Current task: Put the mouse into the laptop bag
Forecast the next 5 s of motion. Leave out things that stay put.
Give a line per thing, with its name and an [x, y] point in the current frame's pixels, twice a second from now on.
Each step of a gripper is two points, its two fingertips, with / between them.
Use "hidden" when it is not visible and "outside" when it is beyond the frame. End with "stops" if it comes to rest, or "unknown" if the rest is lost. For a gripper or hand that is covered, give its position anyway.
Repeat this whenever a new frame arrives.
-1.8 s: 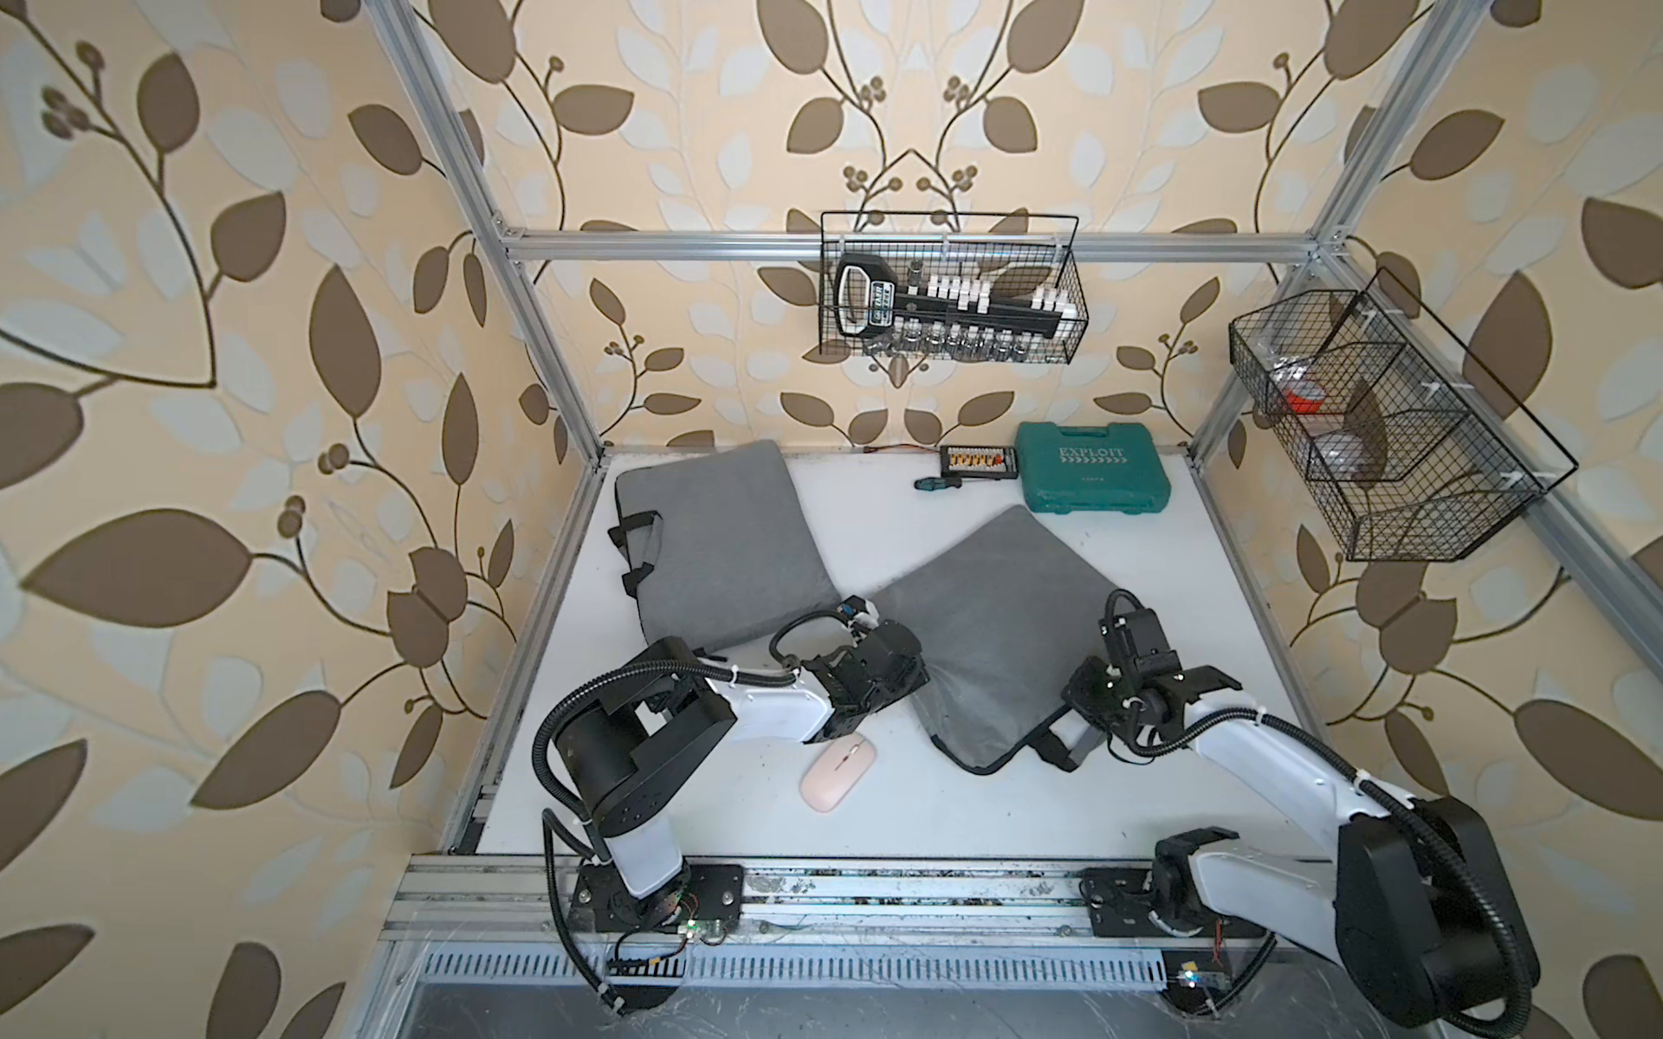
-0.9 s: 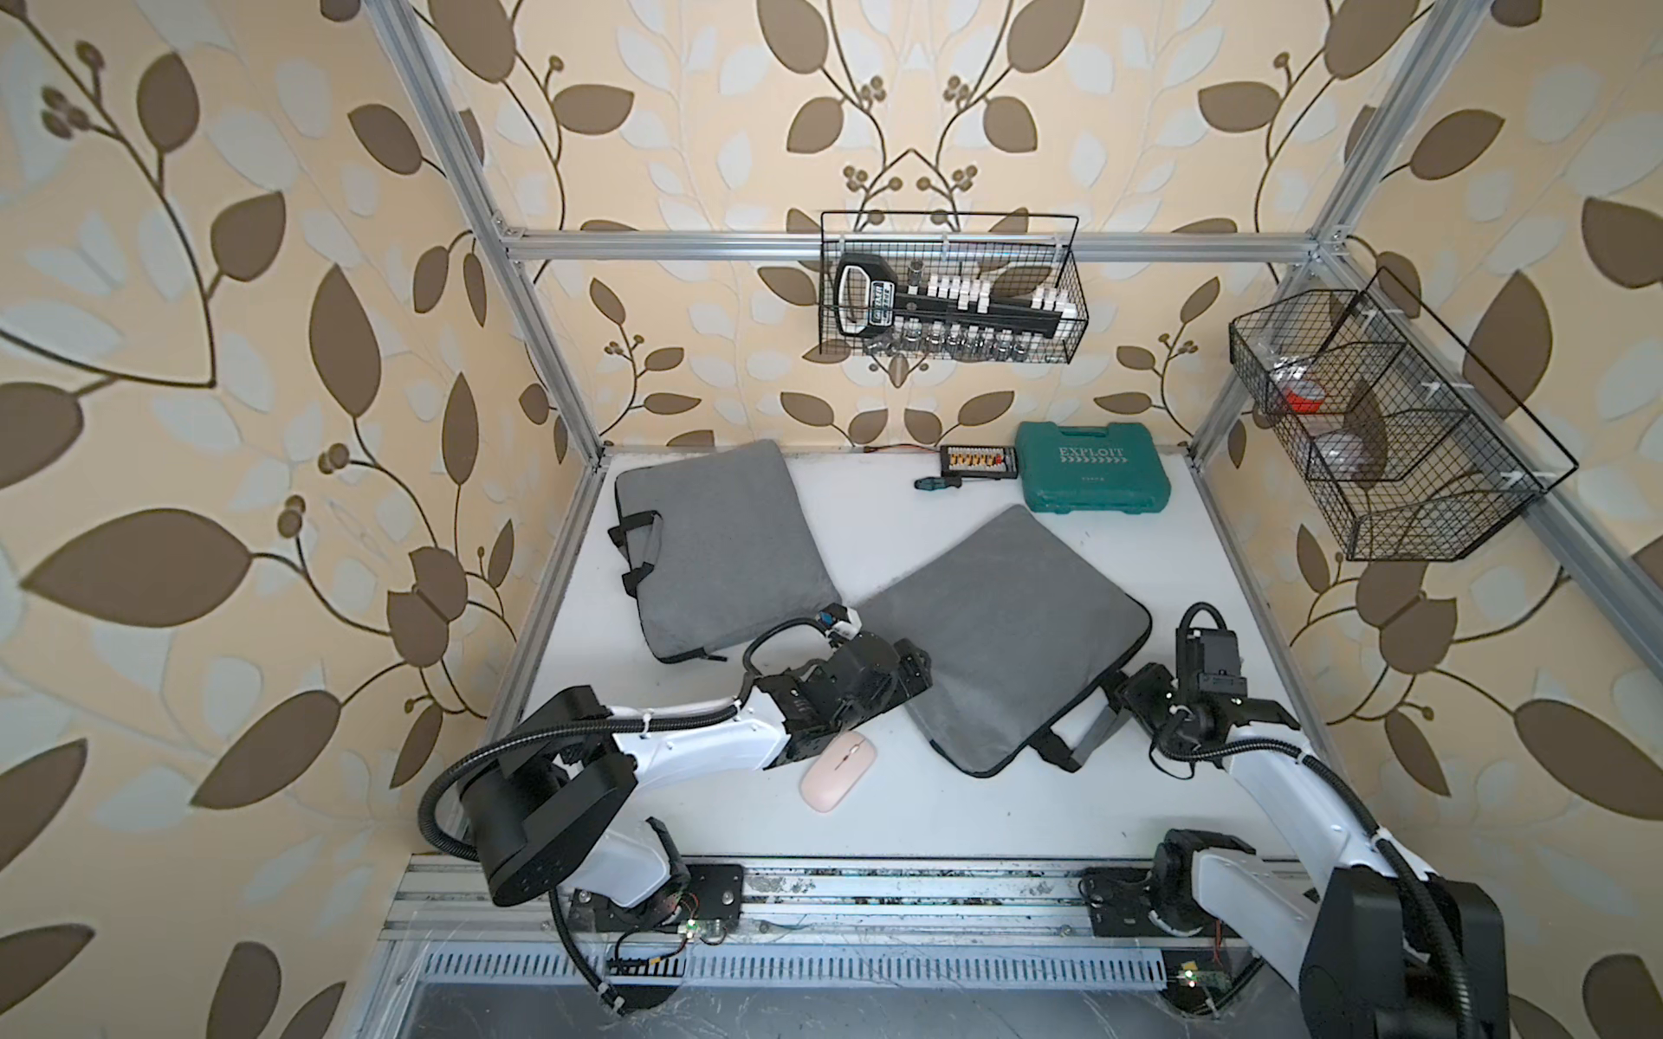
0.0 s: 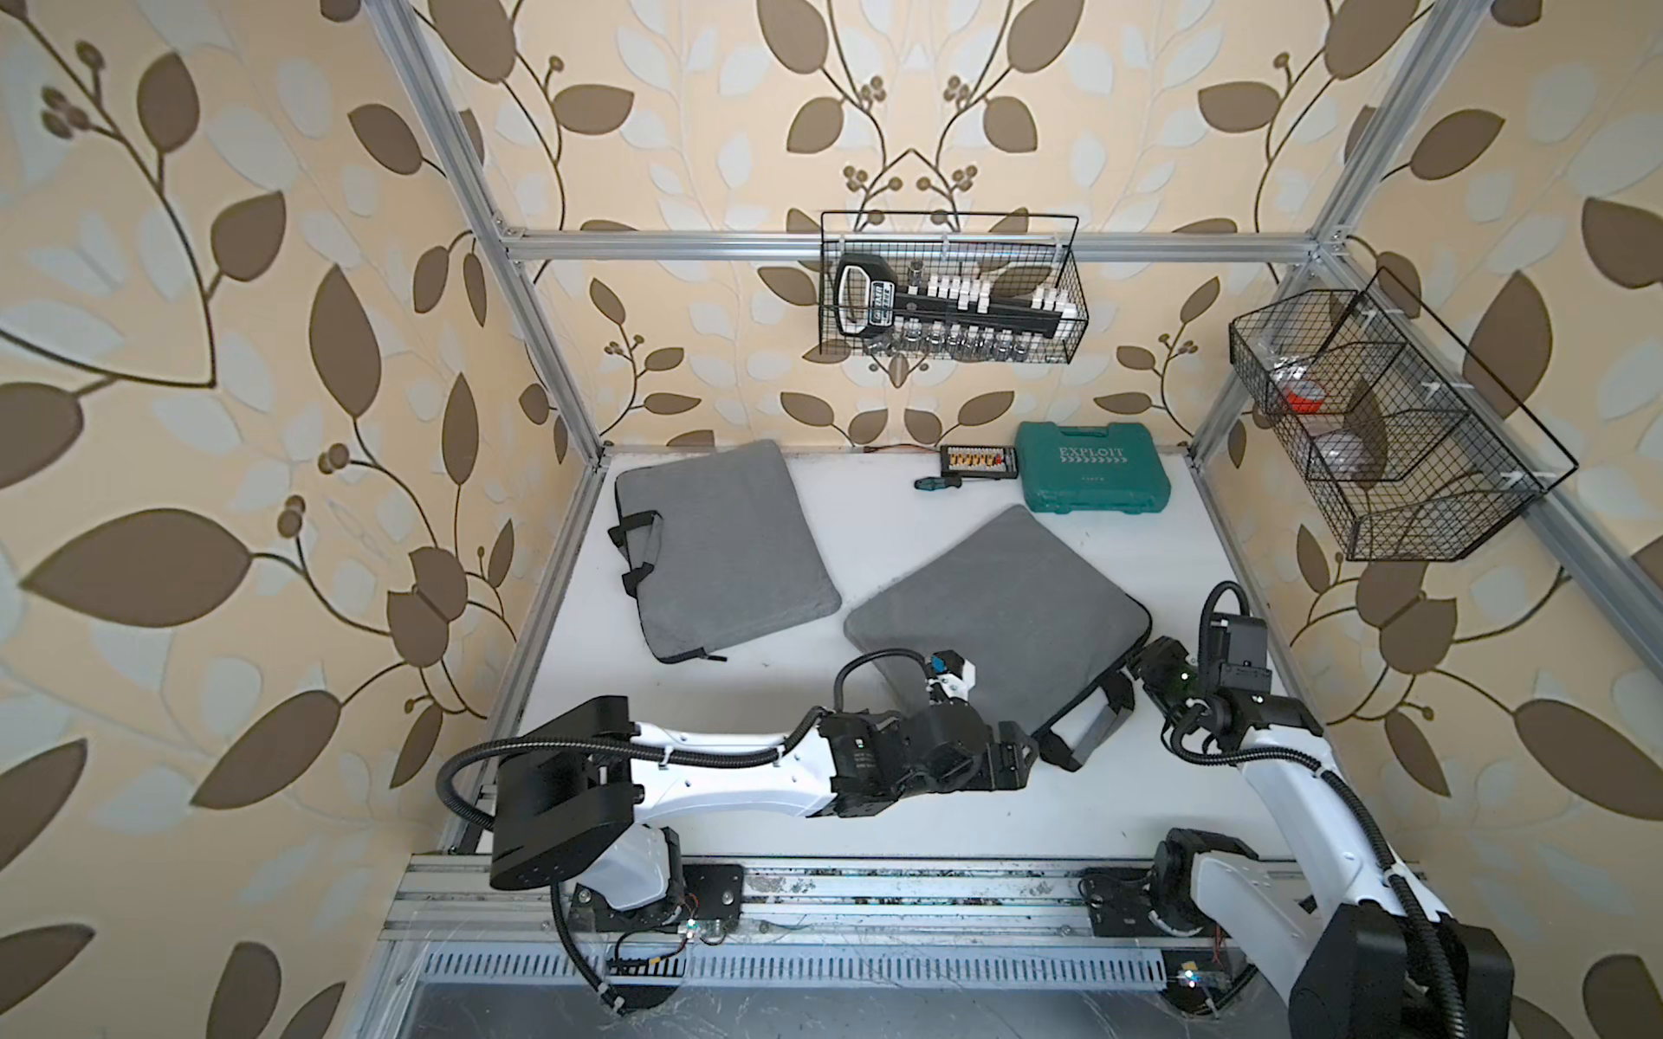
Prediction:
grey laptop bag: [998, 636] [998, 636] [998, 636] [998, 636] [998, 632] [994, 622] [987, 617] stops
robot's left gripper: [970, 749]/[1034, 747] [1035, 764]/[1089, 760] [1065, 751]/[1091, 748] [1062, 736]/[1080, 733] [1056, 712]/[1059, 712] [1035, 687]/[1038, 686] [1021, 679]/[1024, 677] [983, 673]/[986, 671] stops
robot's right gripper: [1129, 655]/[1154, 687] [1149, 644]/[1172, 675] [1148, 650]/[1172, 682] [1149, 650]/[1174, 681] [1143, 663]/[1162, 686] [1133, 676]/[1138, 683] [1101, 680]/[1111, 692] [1085, 659]/[1103, 675] [1065, 663]/[1080, 674] [1069, 670]/[1079, 677] [1063, 678]/[1075, 686]

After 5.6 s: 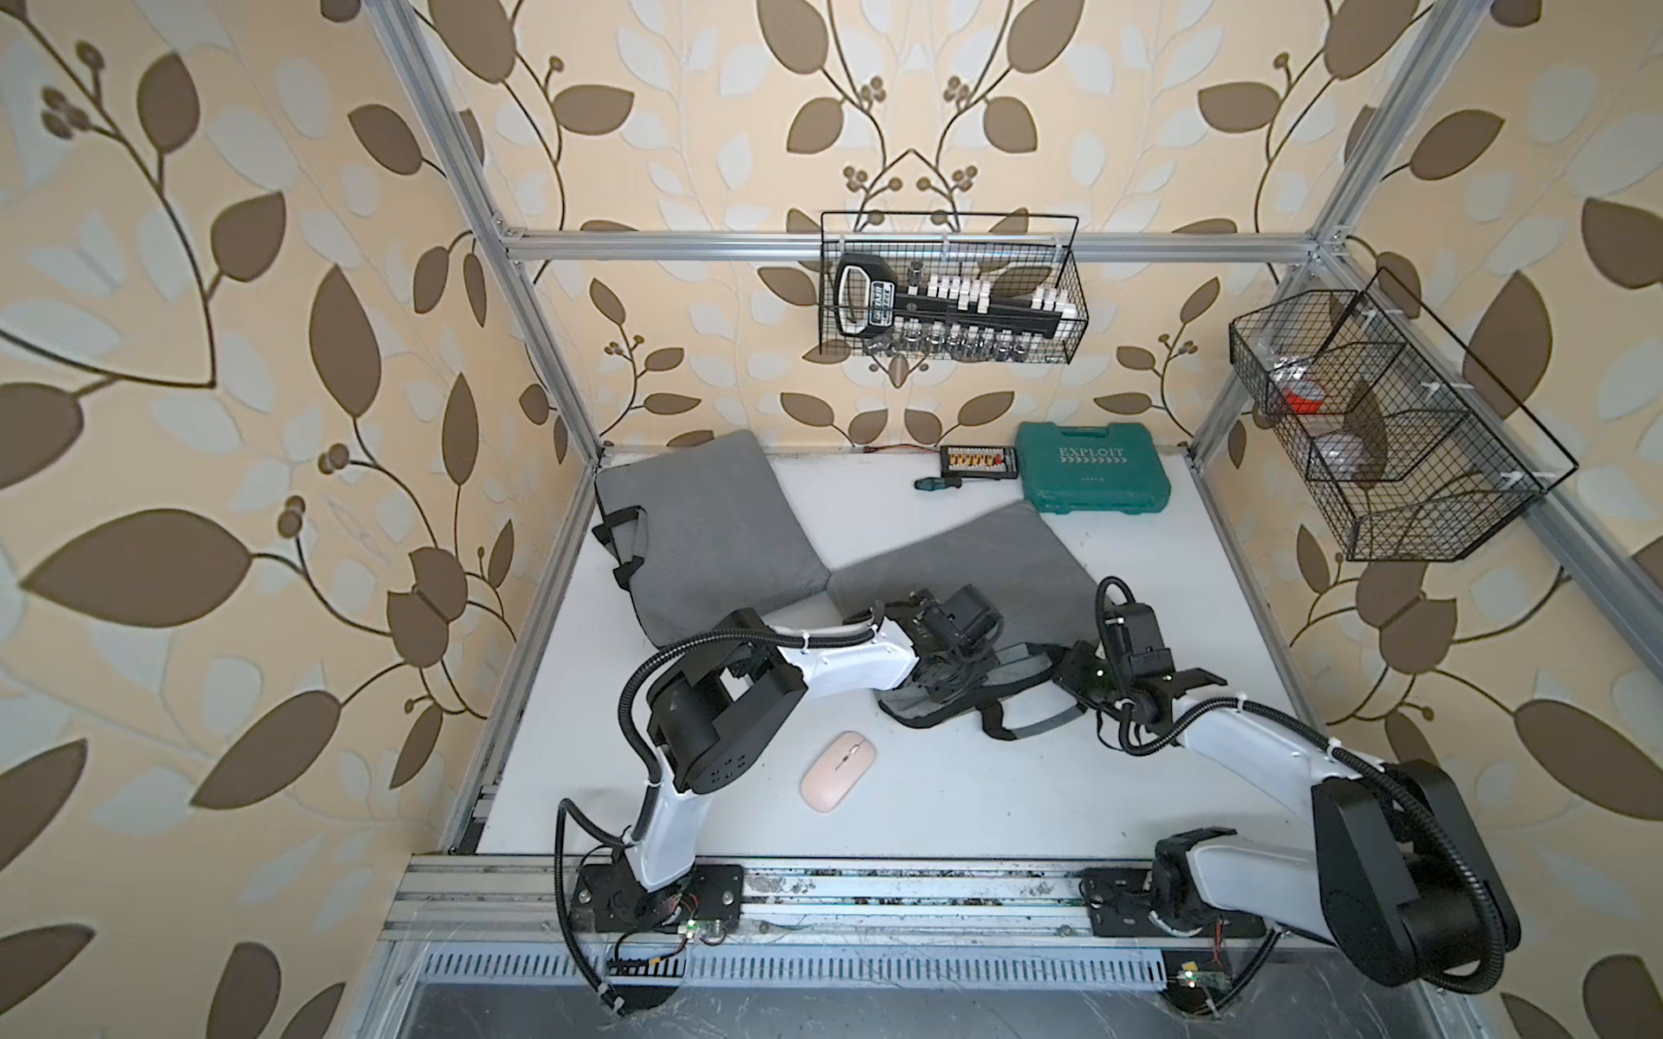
grey laptop bag: [977, 610] [975, 610] [970, 615] [975, 614] [992, 619] [1021, 634] [1003, 639] [985, 613] stops
robot's left gripper: [976, 671]/[978, 669] [974, 670]/[977, 668] [945, 672]/[998, 639] [835, 709]/[891, 676] [886, 683]/[904, 673] [908, 665]/[915, 662] [896, 685]/[899, 683] [853, 710]/[902, 673] [849, 688]/[900, 651] [855, 687]/[909, 656] [860, 686]/[913, 655]
robot's right gripper: [1063, 672]/[1064, 674] [1008, 691]/[1009, 692] [991, 695]/[992, 696] [1000, 691]/[1001, 692] [1021, 681]/[1022, 682] [970, 728]/[971, 729] [980, 712]/[981, 713] [1053, 692]/[1054, 693] [1053, 696]/[1063, 707] [1025, 713]/[1047, 728] [1010, 711]/[1030, 719]

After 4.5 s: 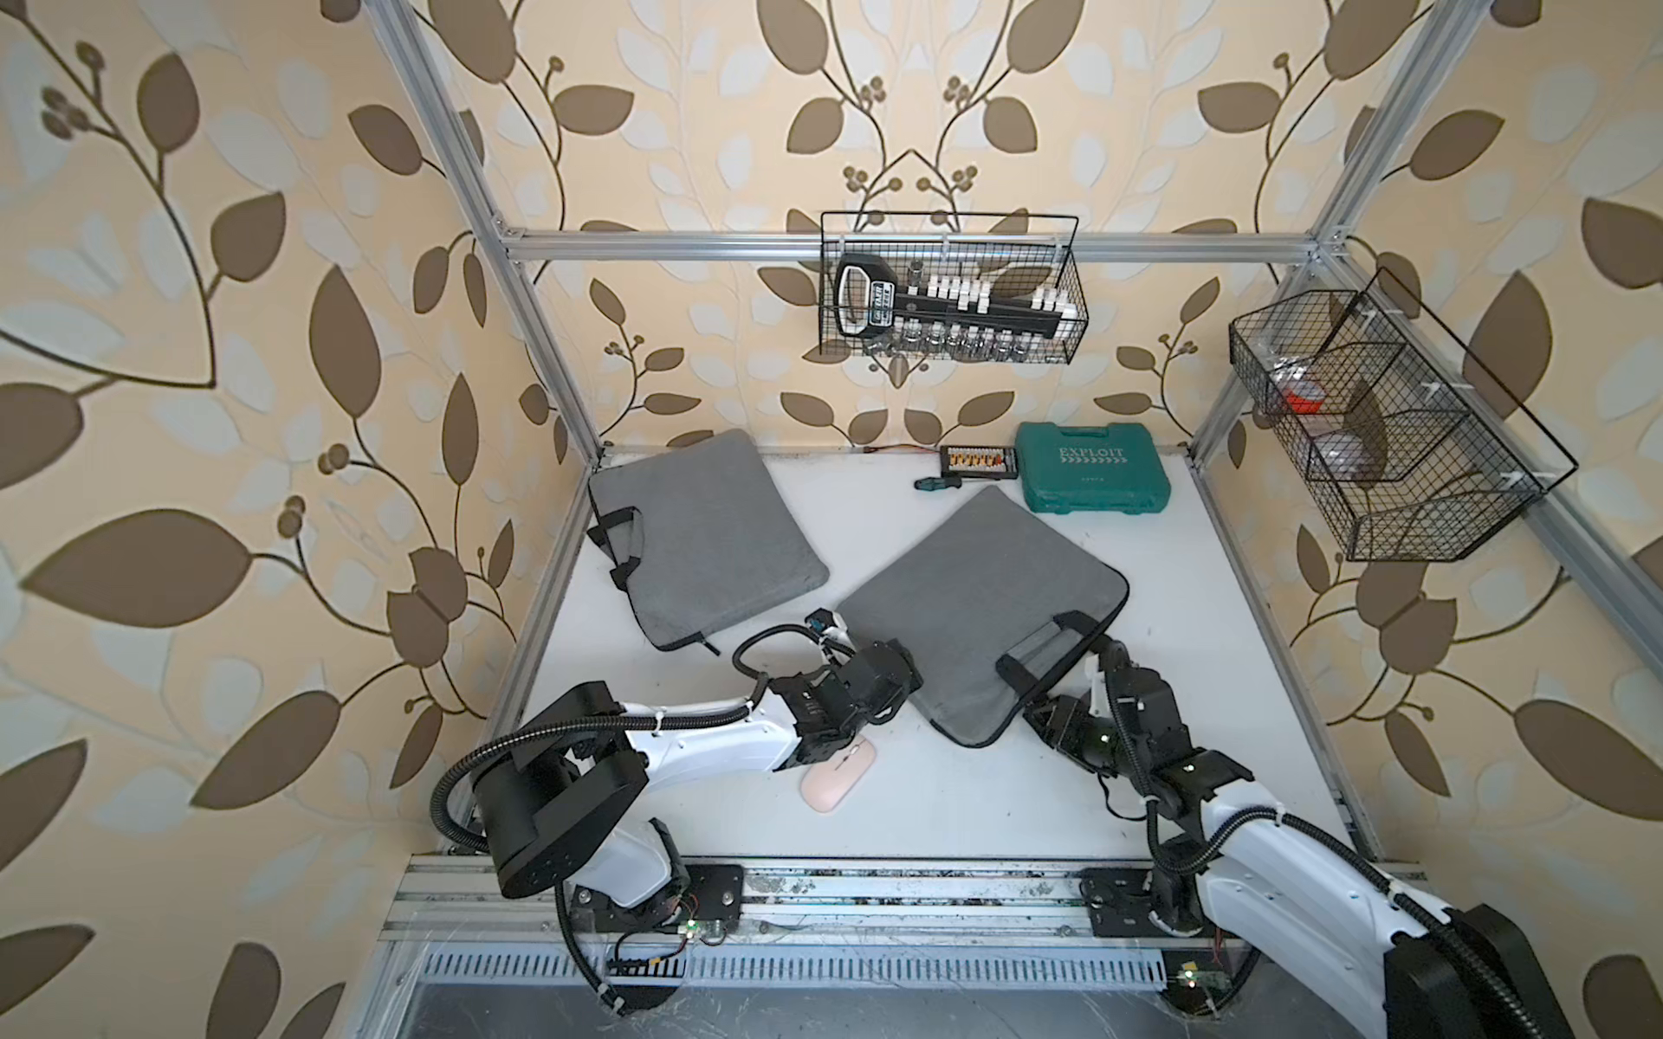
grey laptop bag: [985, 613] [985, 613] [985, 616] [985, 616] [985, 616] [985, 616] [997, 615] [1009, 613] [1016, 616] stops
robot's left gripper: [855, 687]/[909, 656] [860, 686]/[913, 655] [861, 686]/[914, 655] [863, 685]/[915, 654] [864, 689]/[917, 658] [903, 678]/[916, 671] [908, 672]/[921, 666] [882, 665]/[938, 644] [902, 659]/[958, 643] [965, 643]/[971, 641] [922, 656]/[964, 637]
robot's right gripper: [1025, 713]/[1047, 728] [1010, 711]/[1030, 719] [1014, 710]/[1032, 718] [1018, 712]/[1021, 713] [1014, 718]/[1016, 719] [977, 745]/[979, 745] [965, 749]/[967, 749] [1036, 724]/[1037, 725] [1113, 744]/[1114, 746] [1095, 753]/[1096, 756] [1070, 758]/[1072, 760]

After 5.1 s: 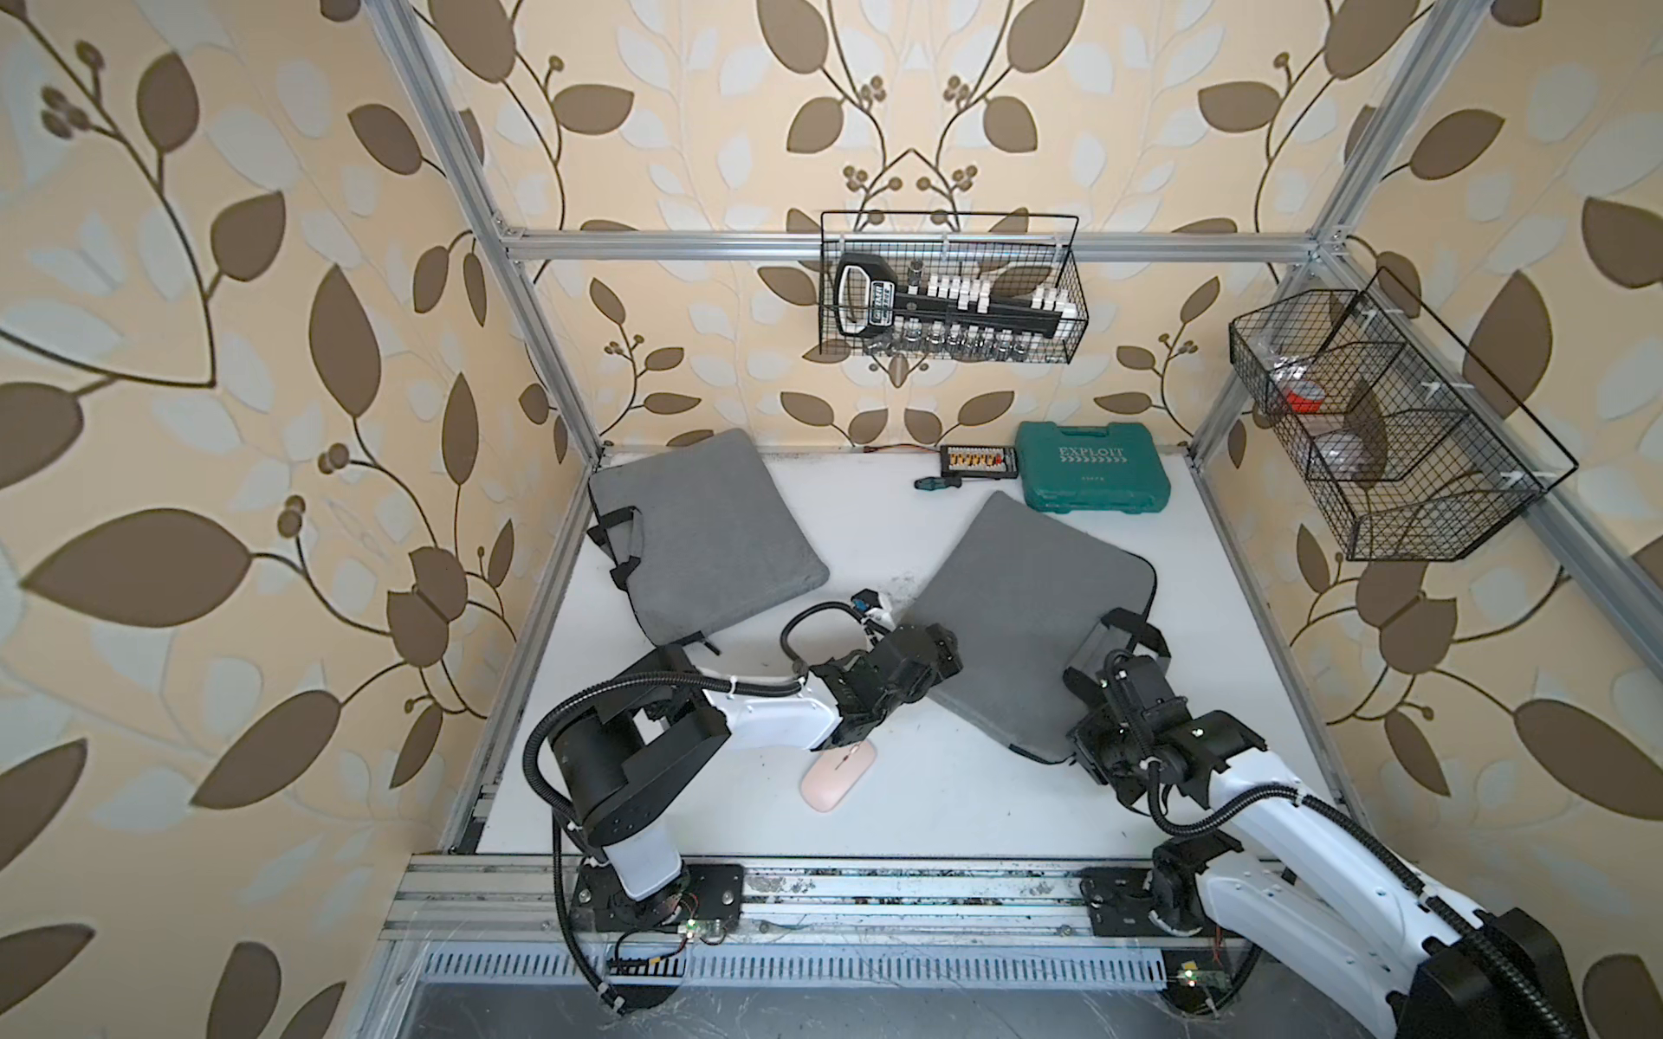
robot's left gripper: [900, 662]/[952, 637] [903, 662]/[952, 632] [896, 674]/[941, 636] [853, 704]/[899, 662] [903, 665]/[906, 663] [895, 655]/[897, 652] [870, 704]/[909, 674] [864, 686]/[909, 651] [892, 660]/[895, 658] [880, 669]/[887, 663] [908, 733]/[965, 706]
robot's right gripper: [1077, 756]/[1079, 758] [1086, 748]/[1087, 750] [1087, 747]/[1089, 749] [1096, 742]/[1098, 744] [1086, 748]/[1087, 750] [1050, 776]/[1052, 778] [1086, 727]/[1087, 729] [1109, 725]/[1110, 727] [1087, 735]/[1089, 738] [1088, 738]/[1090, 740] [1108, 709]/[1110, 711]

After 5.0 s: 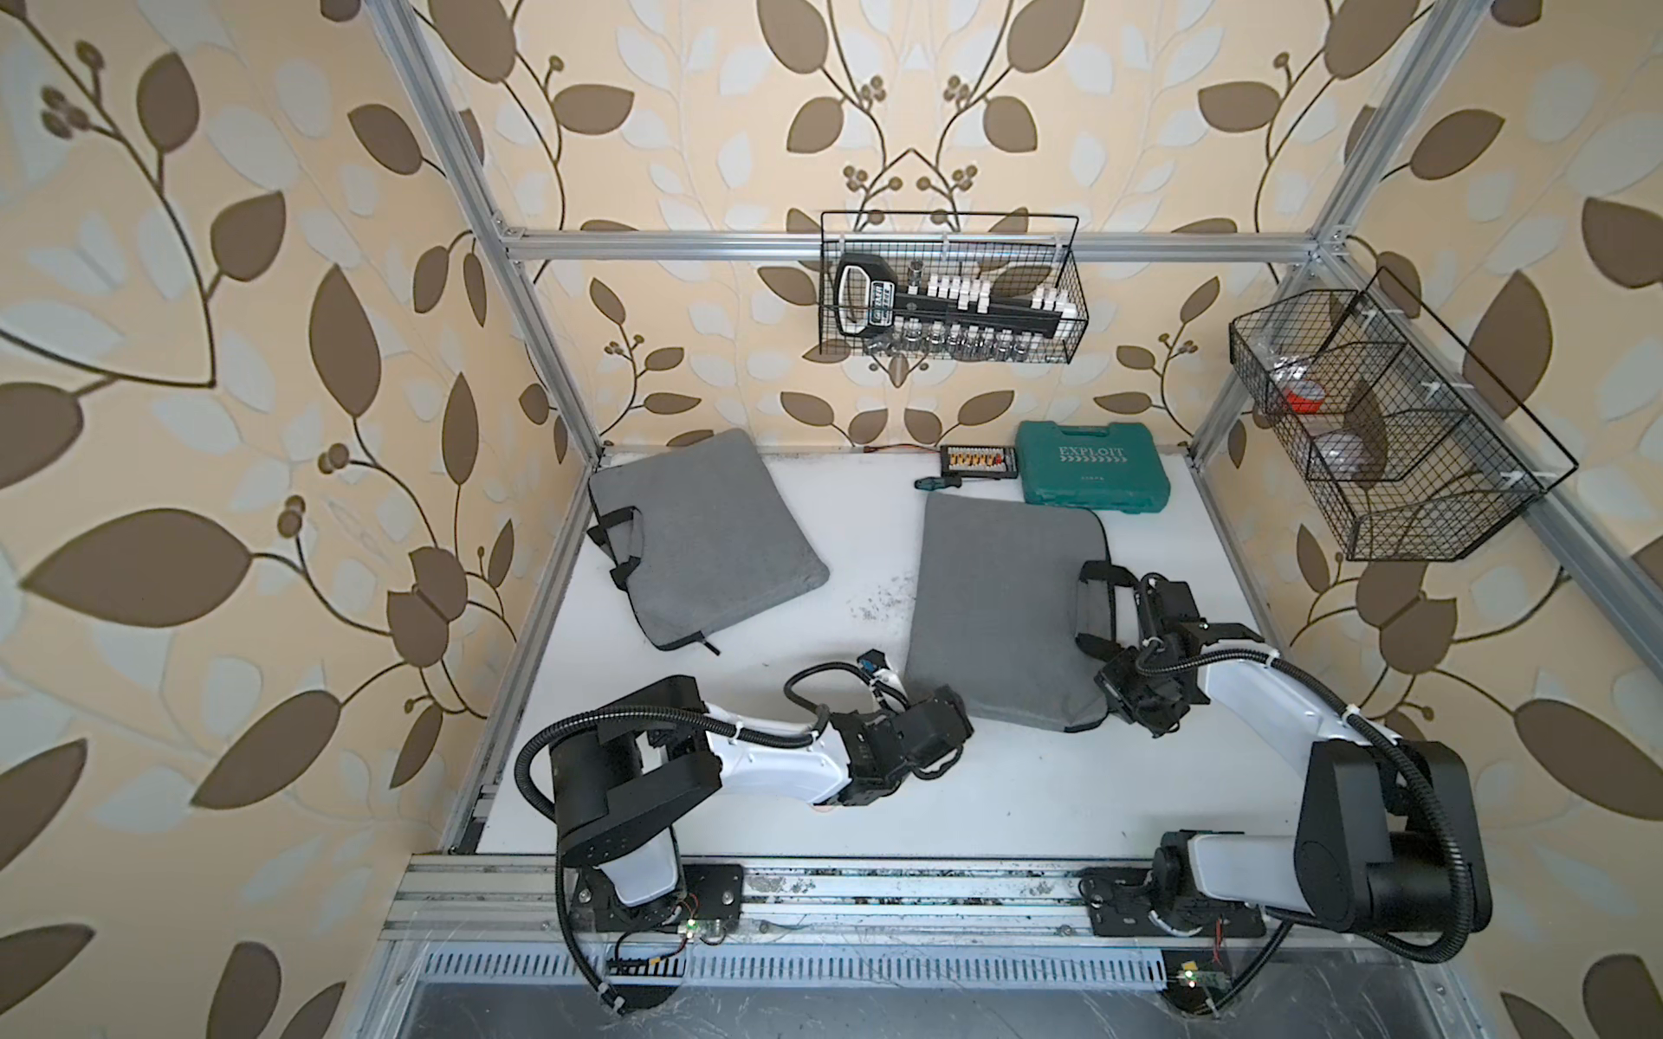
robot's left gripper: [904, 729]/[959, 701] [972, 693]/[984, 688] [976, 687]/[982, 684] [921, 699]/[973, 675] [849, 670]/[902, 641] [911, 656]/[933, 646] [916, 645]/[926, 640] [841, 634]/[899, 614] [716, 678]/[783, 653] [695, 699]/[761, 670] [665, 713]/[721, 666]
robot's right gripper: [1108, 708]/[1110, 710] [1090, 717]/[1092, 719] [1061, 745]/[1063, 747] [1043, 746]/[1045, 747] [1091, 744]/[1092, 746] [1073, 745]/[1074, 747] [1040, 760]/[1042, 762] [974, 738]/[976, 739] [937, 735]/[972, 743] [872, 755]/[933, 748] [785, 778]/[854, 769]

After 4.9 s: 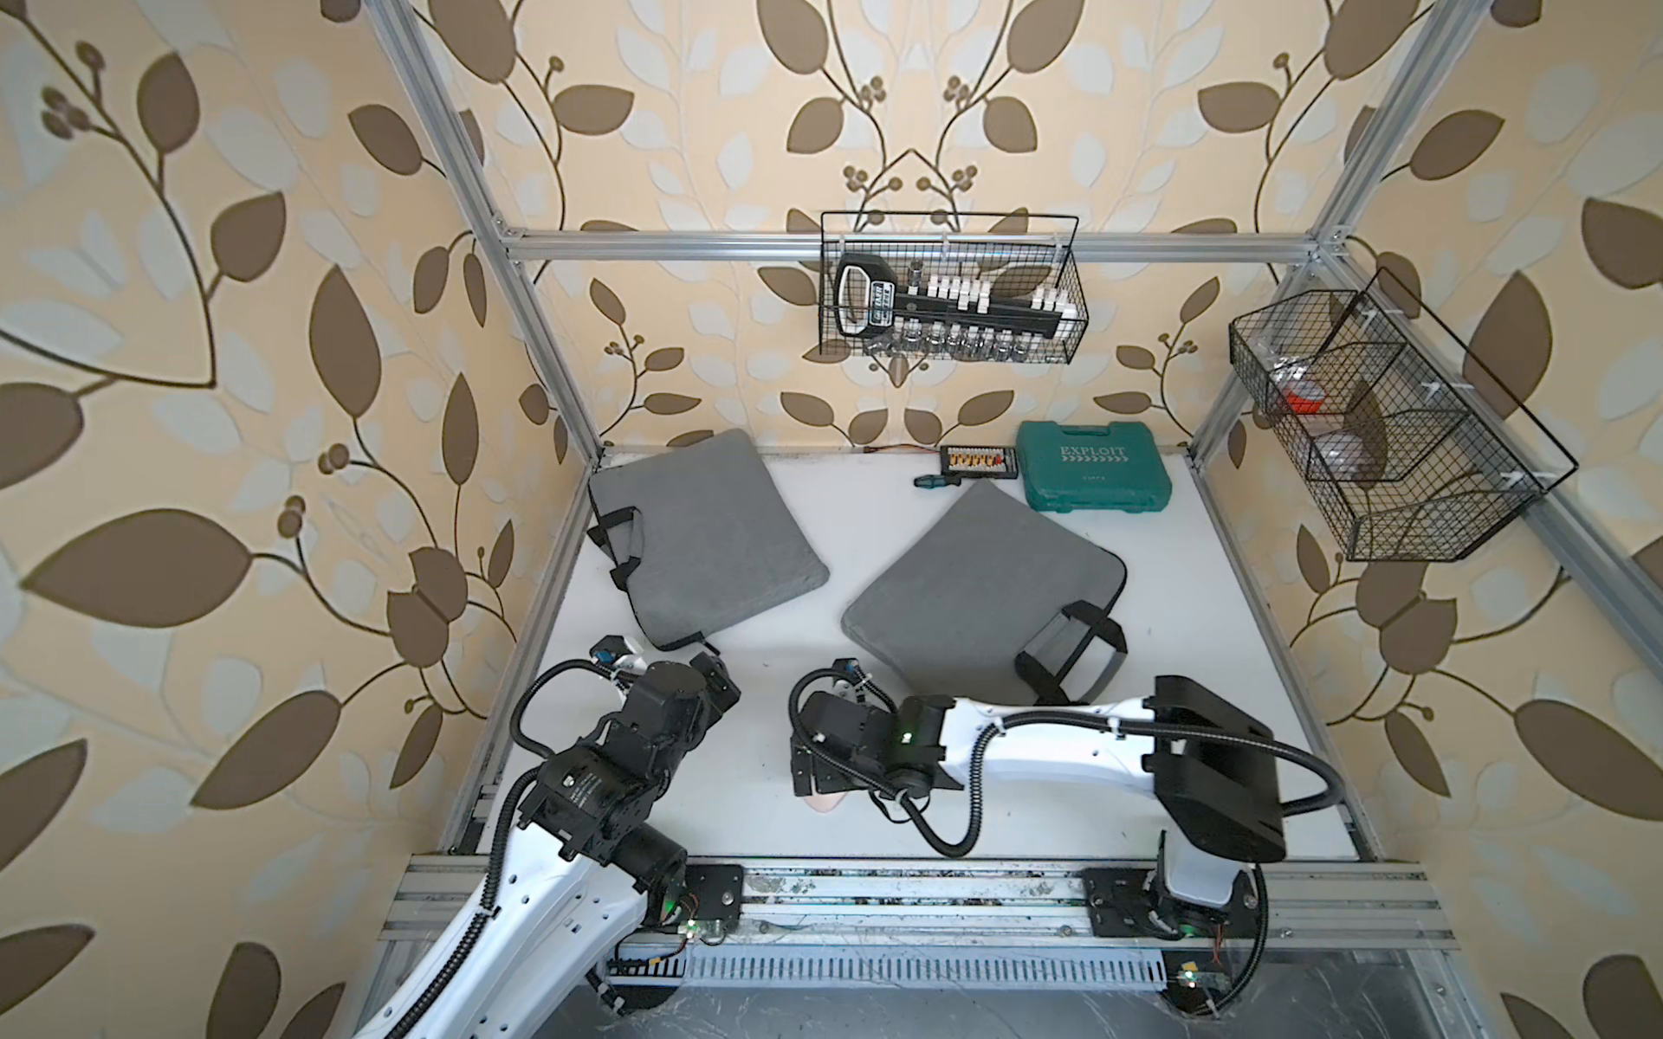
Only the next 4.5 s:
pink computer mouse: [837, 771] [837, 771] hidden hidden hidden hidden hidden [1099, 608] [1187, 658] [1183, 648]
robot's left gripper: [664, 711]/[721, 665] [675, 715]/[731, 670] [677, 718]/[733, 673] [677, 717]/[733, 671] [666, 720]/[718, 670] [669, 713]/[721, 662] [682, 709]/[733, 660] [776, 673]/[830, 646] [984, 617]/[1047, 633] [1017, 618]/[1051, 632]
robot's right gripper: [795, 766]/[864, 759] [816, 781]/[887, 773] [802, 803]/[870, 794] [788, 787]/[849, 776] [791, 776]/[858, 762] [831, 766]/[893, 756] [843, 769]/[883, 761] [978, 653]/[1014, 667] [1184, 630]/[1205, 661] [1168, 629]/[1187, 657]

